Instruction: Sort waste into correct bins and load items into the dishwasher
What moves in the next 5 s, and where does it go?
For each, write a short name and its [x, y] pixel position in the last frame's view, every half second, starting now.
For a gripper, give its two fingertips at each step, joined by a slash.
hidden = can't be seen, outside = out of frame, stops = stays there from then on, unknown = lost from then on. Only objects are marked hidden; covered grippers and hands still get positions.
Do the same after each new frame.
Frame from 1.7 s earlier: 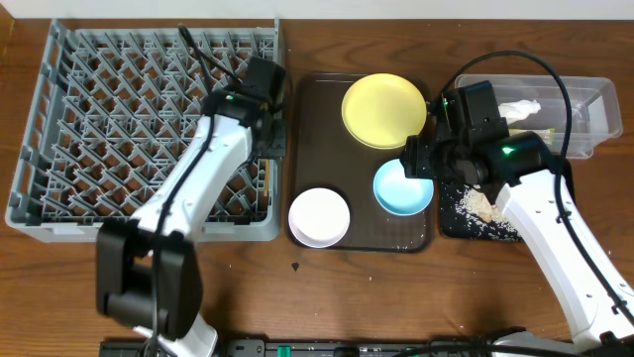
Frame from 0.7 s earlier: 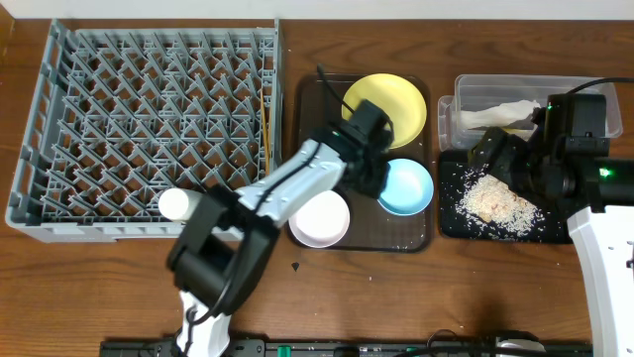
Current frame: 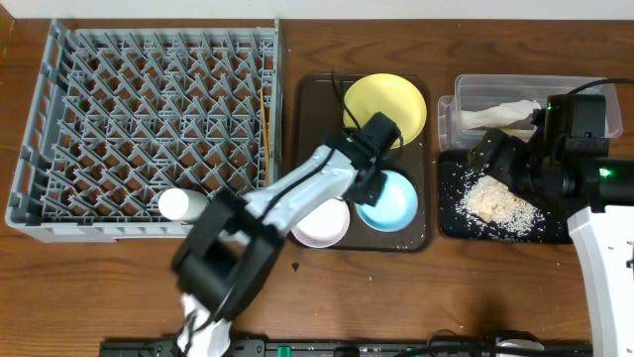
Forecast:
light blue bowl: [386, 200] [307, 169] [228, 138] [190, 123] [209, 133] [215, 138] [215, 138] [215, 138] [215, 138] [215, 138] hidden
pale pink bowl: [319, 217] [319, 217] [319, 217] [319, 217] [319, 217] [319, 217] [319, 217] [335, 214] [356, 210] [344, 200] [217, 132]
robot's left gripper: [360, 187]/[362, 188] [225, 114]/[227, 115] [160, 110]/[161, 110] [174, 110]/[176, 111] [194, 111]/[213, 122] [259, 129]/[284, 140] [326, 197]/[328, 197] [377, 211]/[386, 213] [322, 206]/[339, 211] [321, 204]/[323, 205] [200, 115]/[201, 115]

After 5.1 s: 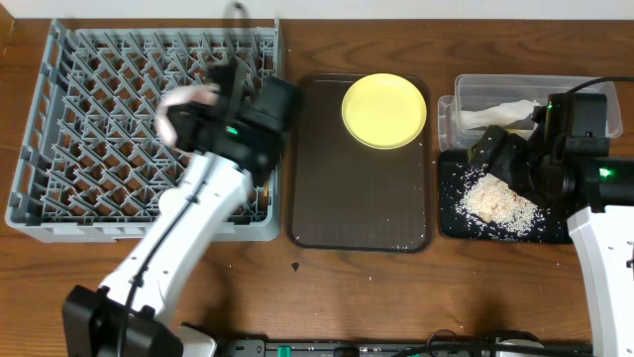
pale pink bowl: [186, 116] [145, 121] [122, 121] [131, 120] [148, 125] [165, 133] [174, 138] stops
robot's left gripper: [167, 111]/[169, 112] [85, 116]/[87, 116] [103, 118]/[105, 118] [116, 114]/[118, 115] [139, 108]/[153, 114] [201, 94]/[224, 104] [342, 121]/[366, 126] [331, 130]/[359, 135] [303, 139]/[341, 146] stops
robot's right gripper: [472, 150]/[516, 178] [472, 149]/[517, 177] [472, 148]/[517, 176] [472, 144]/[517, 171] [472, 144]/[517, 171] [472, 147]/[517, 174] [472, 150]/[516, 177] [412, 145]/[436, 157] [387, 150]/[398, 161] [379, 152]/[386, 159] [389, 129]/[403, 141]

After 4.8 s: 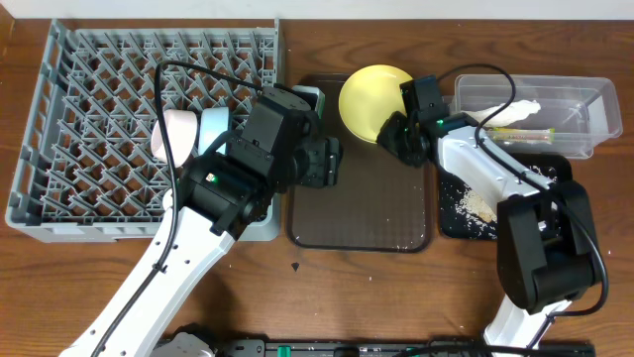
yellow plate: [380, 104] [372, 110] [364, 117] [376, 114] [377, 130] [345, 140] [232, 124] [128, 110] hidden hidden [109, 140]
robot's left gripper: [301, 142]/[340, 149] [301, 142]/[340, 149] [300, 142]/[342, 150] [295, 140]/[341, 144] [318, 140]/[356, 140] [325, 140]/[329, 140] [175, 124]/[182, 124] [103, 107]/[109, 109] [110, 114]/[115, 116] [93, 113]/[138, 120] [119, 117]/[183, 123]
robot's right gripper: [381, 135]/[394, 146] [393, 137]/[405, 148] [390, 146]/[390, 146] [440, 116]/[440, 116] [418, 125]/[418, 125] [399, 131]/[414, 127] [397, 152]/[430, 152] [383, 160]/[421, 157] [383, 160]/[422, 157] [385, 160]/[424, 157] [410, 145]/[461, 135]

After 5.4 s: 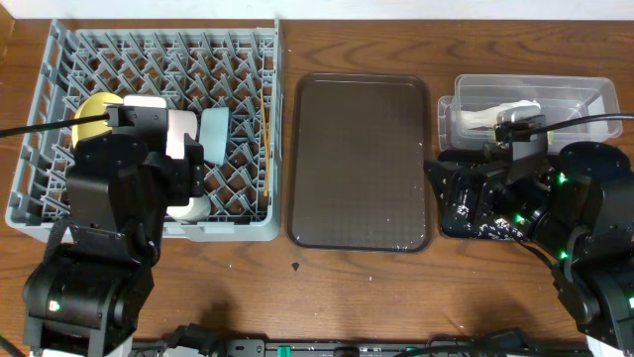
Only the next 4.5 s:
robot's left gripper: [116, 134]/[184, 138] [118, 133]/[186, 138] [118, 133]/[187, 138] [118, 133]/[187, 138] [118, 133]/[187, 138] [110, 146]/[179, 149] [124, 189]/[180, 174] [145, 206]/[194, 192] [157, 208]/[204, 196] [158, 209]/[205, 197]
robot's right gripper: [427, 163]/[481, 149] [445, 164]/[506, 133] [438, 219]/[492, 194] [433, 218]/[486, 196] stops

